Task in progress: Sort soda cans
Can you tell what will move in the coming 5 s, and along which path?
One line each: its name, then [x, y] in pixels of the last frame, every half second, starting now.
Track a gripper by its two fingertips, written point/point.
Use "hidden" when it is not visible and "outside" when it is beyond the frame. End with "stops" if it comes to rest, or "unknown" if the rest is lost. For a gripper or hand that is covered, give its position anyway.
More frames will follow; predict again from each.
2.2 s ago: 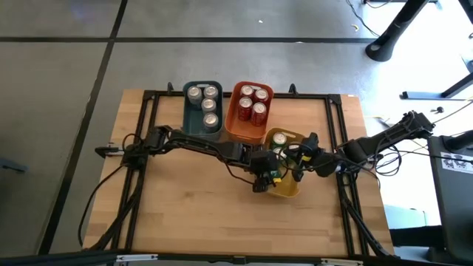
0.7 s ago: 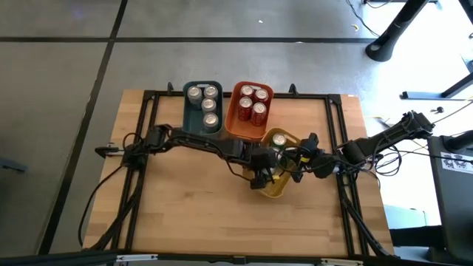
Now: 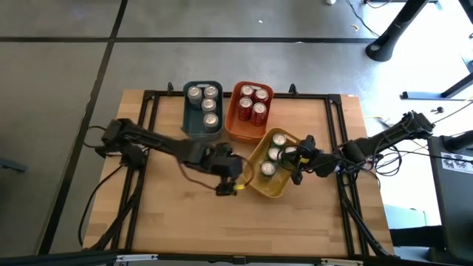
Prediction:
yellow plastic bin: [274, 163] [274, 163] [276, 160] [279, 155] [283, 144] [287, 129] [284, 122] [281, 114] stops
green soda can: [268, 171] [268, 171] [269, 170] [273, 166] [278, 156] [283, 141] [281, 133] [278, 126] stops
green soda can: [278, 144] [278, 144] [279, 142] [280, 138] [280, 128] [279, 114] [275, 107] [271, 101] stops
green soda can: [274, 157] [274, 157] [275, 156] [278, 152] [280, 141] [282, 126] [279, 119] [276, 112] stops
green soda can: [290, 156] [290, 156] [291, 154] [293, 148] [294, 136] [294, 119] [290, 112] [287, 104] stops
red soda can: [247, 96] [247, 96] [247, 96] [247, 96] [247, 96] [247, 96] [241, 96] [236, 96] stops
red soda can: [260, 100] [260, 100] [260, 100] [260, 100] [260, 100] [260, 100] [255, 99] [250, 98] stops
robot's left gripper: [237, 159]/[237, 180] [216, 176]/[215, 196] [214, 182]/[213, 204] [215, 180]/[214, 202] [216, 179]/[215, 200] [216, 179]/[215, 200] [216, 179]/[215, 200] [217, 178]/[215, 199] [216, 178]/[215, 199] [218, 172]/[215, 194] [221, 160]/[218, 180]
robot's right gripper: [282, 156]/[282, 155] [257, 200]/[256, 192] [262, 195]/[263, 184] [270, 192]/[270, 190] [290, 179]/[290, 179] [295, 161]/[295, 160] [295, 146]/[295, 146] [290, 142]/[290, 142] [289, 145]/[289, 139] [287, 157]/[287, 150] [284, 157]/[284, 157]

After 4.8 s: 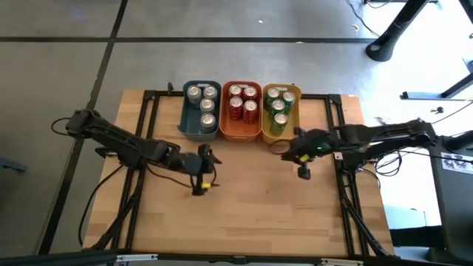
robot's left gripper: [222, 165]/[219, 186] [214, 149]/[212, 168] [212, 150]/[213, 161] [201, 153]/[201, 154] [190, 148]/[190, 148] stops
robot's right gripper: [281, 160]/[281, 157] [290, 154]/[290, 154] [291, 154]/[291, 153] [294, 155]/[294, 155] stops

